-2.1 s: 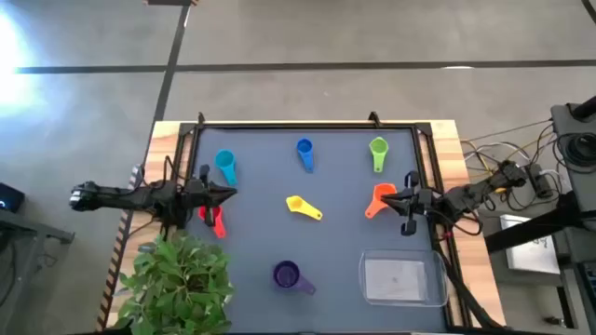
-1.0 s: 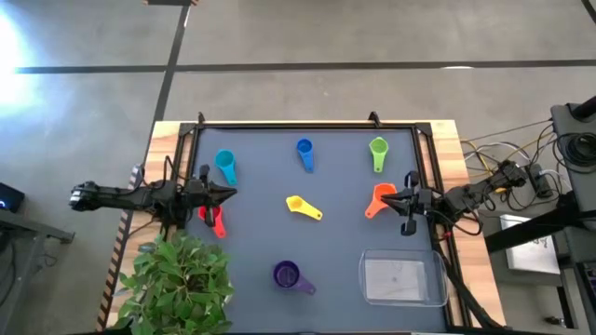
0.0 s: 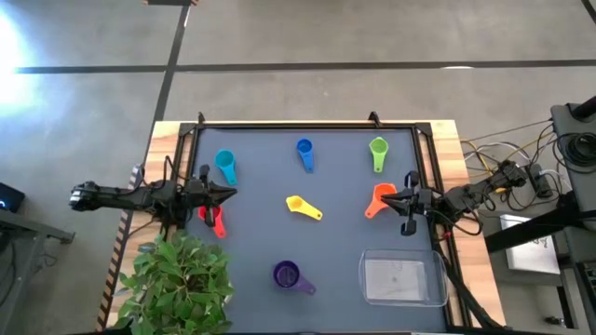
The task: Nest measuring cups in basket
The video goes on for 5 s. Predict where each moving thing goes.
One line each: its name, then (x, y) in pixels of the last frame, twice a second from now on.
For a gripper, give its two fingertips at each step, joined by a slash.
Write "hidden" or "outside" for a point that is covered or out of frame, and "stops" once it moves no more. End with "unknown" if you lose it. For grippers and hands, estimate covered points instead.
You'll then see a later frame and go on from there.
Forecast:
robot's right gripper: (377, 202)/(377, 201) (377, 202)/(378, 201) (378, 202)/(378, 200) (384, 193)/(384, 192) (391, 175)/(392, 174) (388, 165)/(389, 163) (385, 174)/(390, 167) (384, 182)/(392, 172) (386, 179)/(395, 170) (383, 183)/(390, 174) (384, 185)/(391, 176)

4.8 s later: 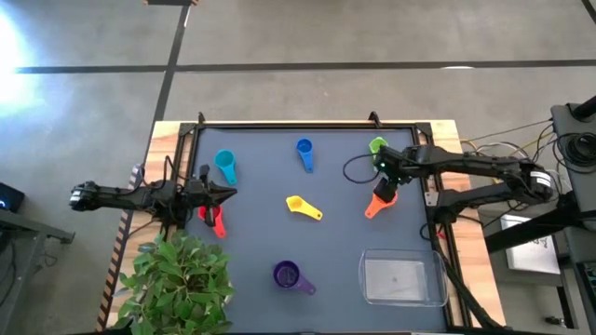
orange measuring cup: (382, 198) (382, 198) (375, 193) (363, 190) (339, 208) (319, 244) (300, 267) (290, 274) (285, 276) stops
robot's right gripper: (384, 184)/(391, 175) (383, 188)/(390, 179) (383, 182)/(383, 181) (376, 178)/(376, 178) (346, 192)/(346, 192) (324, 227)/(324, 227) (303, 248)/(303, 248) (292, 256)/(292, 256) (291, 259)/(290, 257) (293, 266)/(290, 258) (294, 271)/(293, 266)

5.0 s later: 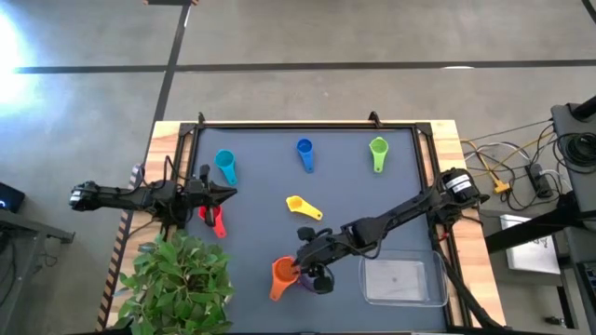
orange measuring cup: (284, 275) (285, 275) (285, 275) (285, 275) (285, 275) (283, 274) (281, 272) (281, 262) (297, 228) (322, 197) (333, 188)
purple measuring cup: (292, 277) (292, 276) (292, 276) (292, 276) (292, 276) (291, 275) (289, 270) (290, 258) (305, 225) (331, 196) (341, 189)
robot's right gripper: (294, 271)/(293, 266) (298, 260)/(297, 257) (304, 271)/(302, 264) (311, 283)/(309, 271) (308, 284)/(306, 272) (306, 287)/(304, 277) (304, 284)/(303, 280) (300, 273)/(300, 273) (318, 235)/(318, 235) (345, 201)/(345, 201) (349, 199)/(349, 199)

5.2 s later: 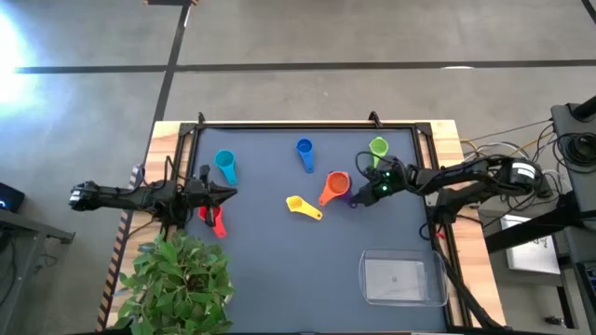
robot's left gripper: (237, 191)/(237, 191) (237, 191)/(237, 191) (237, 191)/(237, 191) (237, 191)/(237, 191) (237, 191)/(237, 191) (237, 191)/(237, 191) (233, 178)/(233, 178) (221, 183)/(221, 183) (213, 196)/(219, 200) (216, 206)/(226, 209) (219, 212)/(226, 214)
robot's right gripper: (349, 200)/(350, 199) (349, 201)/(352, 198) (359, 188)/(365, 182) (355, 175)/(359, 165) (358, 184)/(360, 174) (356, 189)/(357, 178) stops

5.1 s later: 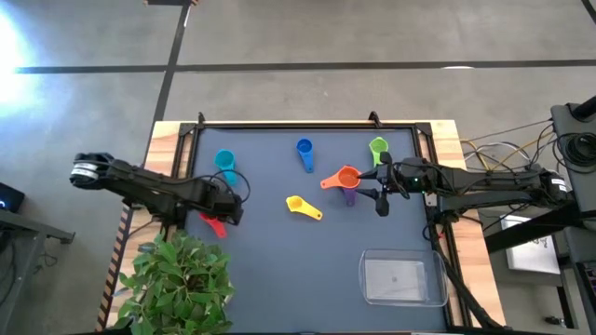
red measuring cup: (212, 218) (234, 210) (267, 196) (300, 182) (323, 171) (332, 157) (339, 140) (344, 145) (350, 150) stops
robot's left gripper: (221, 213)/(225, 214) (248, 209)/(248, 209) (289, 197)/(289, 197) (314, 186)/(314, 186) (331, 177)/(331, 177) (347, 147)/(347, 147) (347, 142)/(347, 142) (350, 148)/(350, 148) (358, 155)/(358, 155) (359, 156)/(359, 156) (353, 157)/(355, 160)
robot's right gripper: (356, 189)/(357, 178) (356, 189)/(357, 178) (356, 191)/(358, 180) (362, 188)/(365, 178) (356, 185)/(359, 177) (352, 171)/(357, 163) (344, 166)/(349, 159) (342, 172)/(346, 163) (343, 177)/(347, 167) (344, 172)/(346, 169) (347, 171)/(347, 171)

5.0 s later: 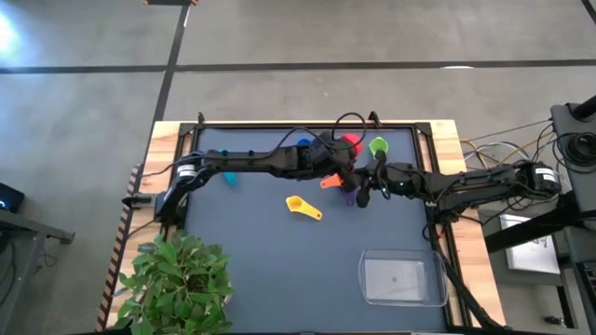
red measuring cup: (347, 151) (350, 167) (353, 178) (354, 178) (353, 177) (351, 178) (350, 182) stops
robot's left gripper: (353, 157)/(355, 160) (340, 162)/(344, 169) (348, 171)/(352, 179) (332, 169)/(337, 176) (331, 173)/(335, 180) (331, 175)/(335, 182) (330, 176)/(334, 182) (321, 165)/(325, 171) (318, 161)/(323, 165) (322, 161)/(327, 166) (319, 171)/(324, 176)
robot's right gripper: (347, 171)/(347, 171) (351, 190)/(351, 190) (356, 200)/(356, 200) (360, 198)/(360, 198) (357, 199)/(357, 199) (354, 198)/(355, 197) (357, 206)/(358, 202) (366, 205)/(368, 199) (367, 189)/(367, 189) (369, 196)/(369, 196) (363, 197)/(363, 197)

